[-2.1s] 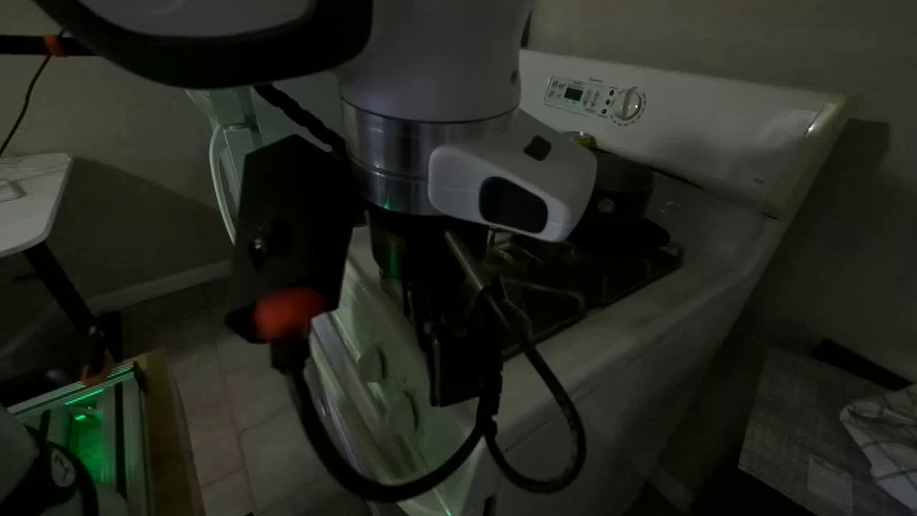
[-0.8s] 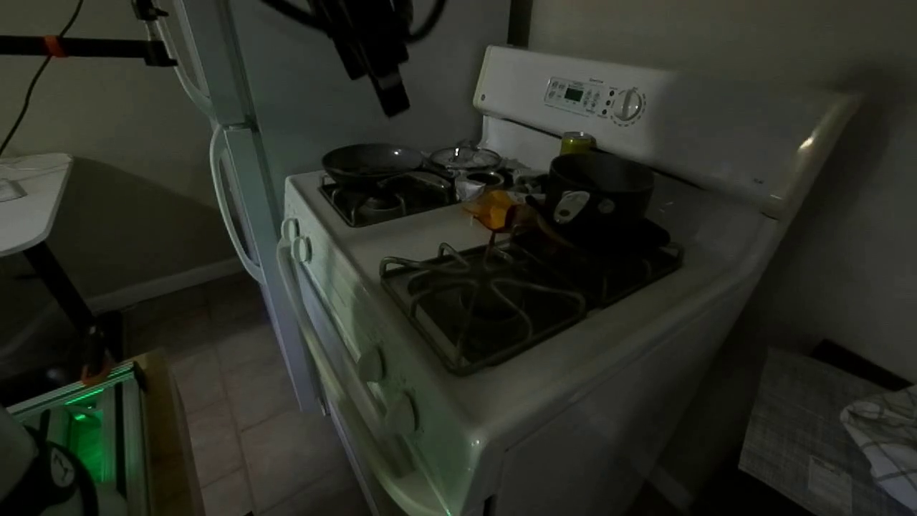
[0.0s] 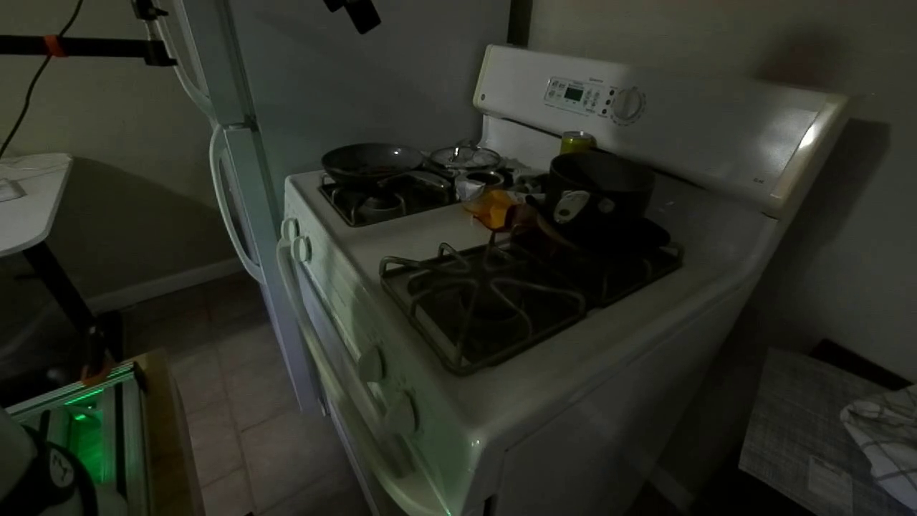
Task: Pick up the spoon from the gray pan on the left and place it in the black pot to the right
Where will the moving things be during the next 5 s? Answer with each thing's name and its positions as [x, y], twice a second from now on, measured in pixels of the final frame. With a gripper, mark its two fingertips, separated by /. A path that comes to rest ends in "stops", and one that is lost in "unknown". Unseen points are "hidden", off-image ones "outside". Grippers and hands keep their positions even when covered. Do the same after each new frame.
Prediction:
gripper: [375, 32]/[345, 14] [370, 37]/[334, 32] [361, 48]/[330, 46] [331, 76]/[320, 75] [295, 103]/[300, 107] [296, 100]/[301, 103] [332, 107]/[324, 101] [343, 146]/[333, 130] [350, 149]/[340, 131] [368, 154]/[357, 132] [368, 162]/[359, 145]

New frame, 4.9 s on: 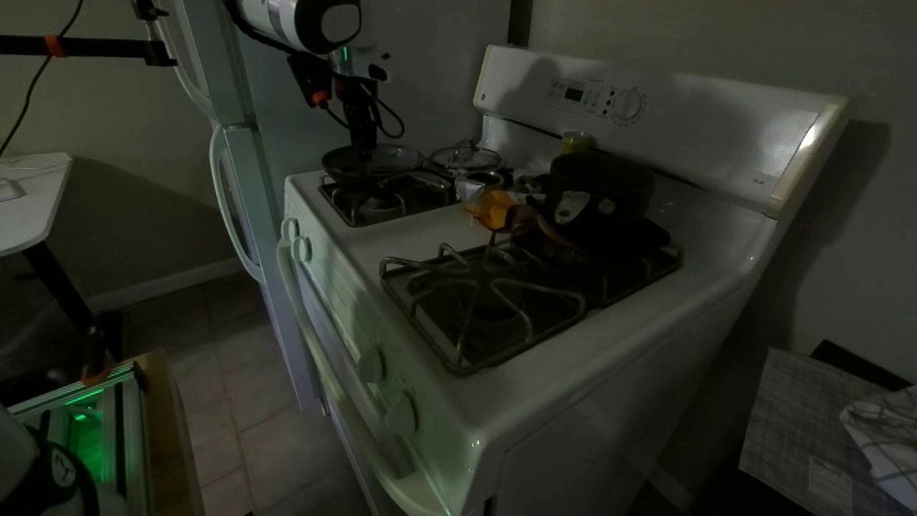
dark serving spoon: [371, 169] [371, 169] [371, 168] [370, 166] [370, 163] [368, 140] [369, 125] [376, 106] [441, 92] [503, 89] [546, 103]
gripper: [367, 160]/[358, 143] [375, 171]/[367, 160] [370, 175]/[364, 167] [369, 173]/[367, 171] [372, 166]/[371, 164] [372, 143]/[371, 141] [372, 128]/[370, 126] [379, 110]/[377, 109] [446, 97]/[444, 95] [508, 93]/[507, 92] [511, 94]/[510, 93]

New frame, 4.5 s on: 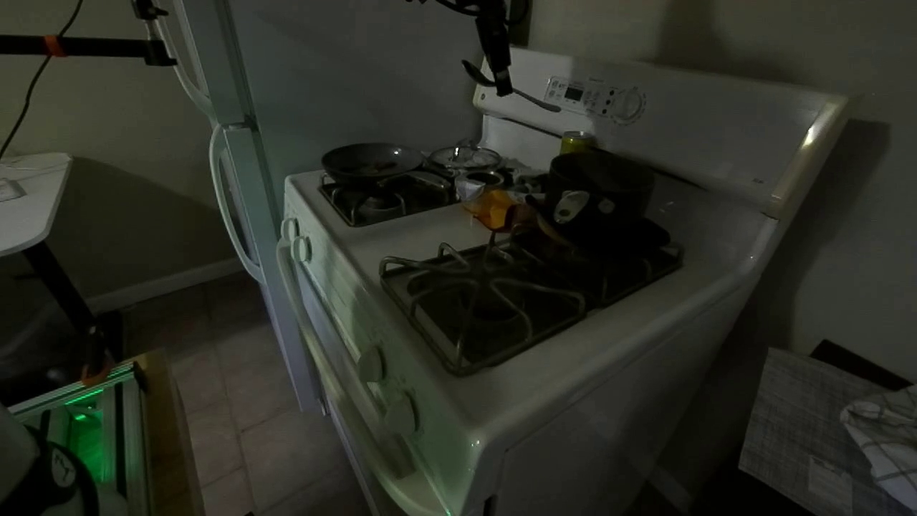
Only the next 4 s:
dark serving spoon: [507, 89] [548, 104] [589, 119] [628, 134] [627, 144] [625, 153] [622, 165] [610, 182] [602, 192]
gripper: [508, 94]/[507, 92] [513, 94]/[512, 92] [581, 111]/[580, 110] [629, 138]/[629, 137] [637, 139]/[636, 137] [646, 143]/[645, 142] [621, 166]/[620, 165] [622, 188]/[622, 188] [621, 200]/[620, 200]

